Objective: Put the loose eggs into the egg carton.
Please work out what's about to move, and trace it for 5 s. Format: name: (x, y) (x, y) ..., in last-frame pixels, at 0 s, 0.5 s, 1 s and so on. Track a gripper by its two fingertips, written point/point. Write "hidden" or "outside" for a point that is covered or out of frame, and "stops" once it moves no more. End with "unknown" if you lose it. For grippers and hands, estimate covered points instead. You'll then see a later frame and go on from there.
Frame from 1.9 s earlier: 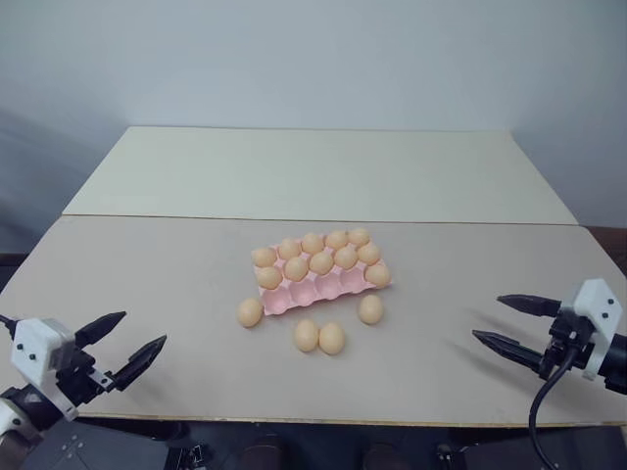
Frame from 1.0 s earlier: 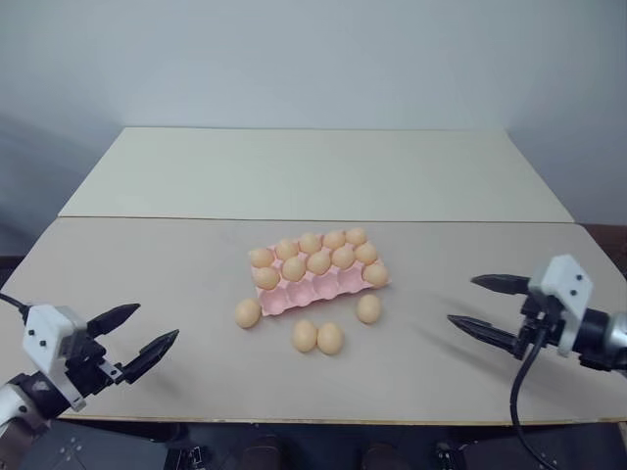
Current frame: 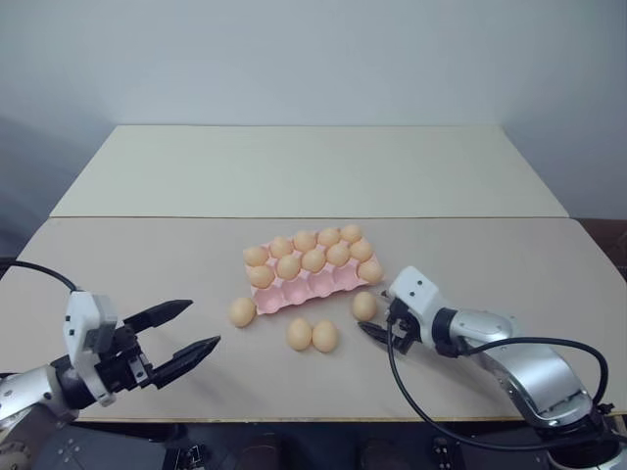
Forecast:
beige egg: (363, 305) (361, 305) (369, 265) (345, 259) (342, 270) stops
beige egg: (325, 336) (324, 336) (319, 334) (320, 334) (321, 334) (319, 334) (320, 334) (320, 334) (320, 334) (321, 332) (332, 290)
left gripper: (193, 302)/(220, 337) (192, 308)/(219, 346) (191, 306)/(218, 344) (196, 302)/(222, 340) (197, 299)/(224, 337) (195, 319)/(213, 367) (196, 327)/(209, 379) (198, 331)/(212, 383) (200, 332)/(215, 384) (199, 330)/(216, 380) (200, 328)/(217, 377)
right gripper: (380, 294)/(358, 323) (367, 291)/(349, 314) (374, 248)/(353, 272) (350, 244)/(330, 265) (349, 239)/(325, 269) (406, 289)/(389, 330) (381, 300)/(367, 345) (341, 306)/(330, 350) (325, 306)/(312, 349) (322, 314)/(312, 347) (336, 274)/(324, 306)

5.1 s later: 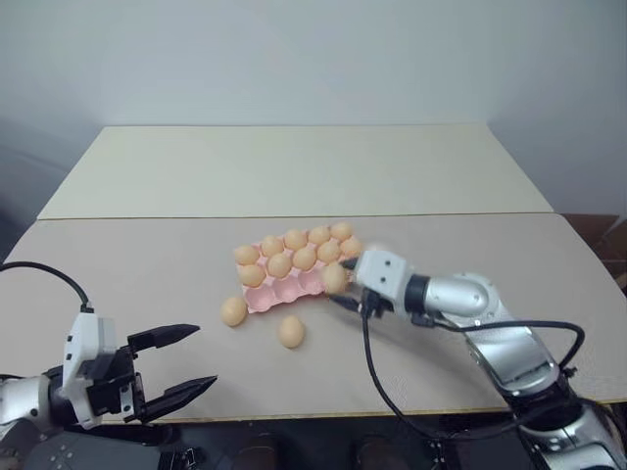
beige egg: (335, 279) (322, 268) (316, 278) (315, 278) (315, 278) (313, 278) (315, 278) (315, 278) (312, 279) hidden hidden
beige egg: (291, 332) (293, 332) (294, 332) (295, 332) (294, 332) (292, 332) (293, 332) (297, 326) (289, 276) (281, 267) (285, 289)
left gripper: (200, 328)/(218, 377) (202, 325)/(220, 374) (202, 325)/(220, 373) (199, 335)/(217, 384) (186, 339)/(203, 387) (187, 338)/(204, 387) (192, 339)/(211, 387) (191, 339)/(211, 387) (192, 338)/(212, 385) stops
right gripper: (339, 263)/(327, 296) (326, 242)/(312, 279) (318, 240)/(306, 283) (377, 291)/(365, 336) (400, 301)/(389, 348) (352, 303)/(341, 349) (297, 309)/(284, 352) (300, 308)/(287, 343) (292, 258)/(278, 292) (285, 250)/(272, 282) (288, 251)/(272, 291)

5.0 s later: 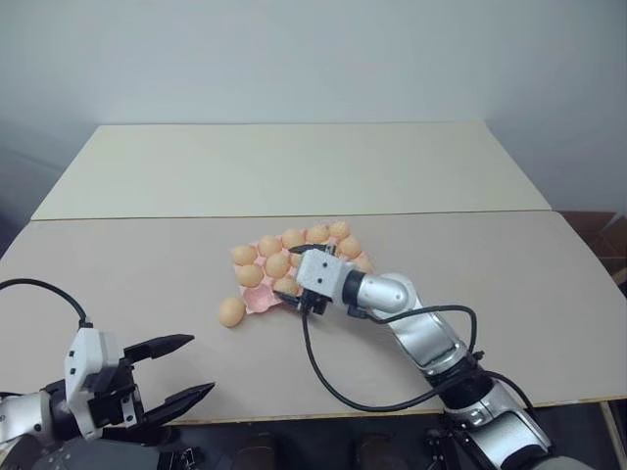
beige egg: (285, 289) (288, 289) (290, 288) (292, 288) stops
beige egg: (231, 312) (233, 312) (236, 310) (238, 309) (242, 309) (245, 307) (244, 309) (233, 282) (260, 289) (266, 296) (268, 296)
left gripper: (195, 337)/(216, 383) (199, 326)/(222, 367) (204, 312)/(229, 348) (209, 299)/(237, 329) (228, 294)/(251, 319) (245, 294)/(263, 311) (243, 297)/(262, 313) (231, 267)/(254, 285) (256, 266)/(277, 290) (222, 263)/(245, 297) (168, 270)/(192, 307)
right gripper: (288, 251)/(272, 291) (323, 260)/(307, 303) (360, 276)/(345, 320) (397, 292)/(383, 337) (398, 289)/(382, 332) (401, 286)/(382, 328) (401, 285)/(381, 325) (398, 285)/(377, 324) (400, 284)/(377, 321) (410, 282)/(386, 319) (422, 277)/(399, 315)

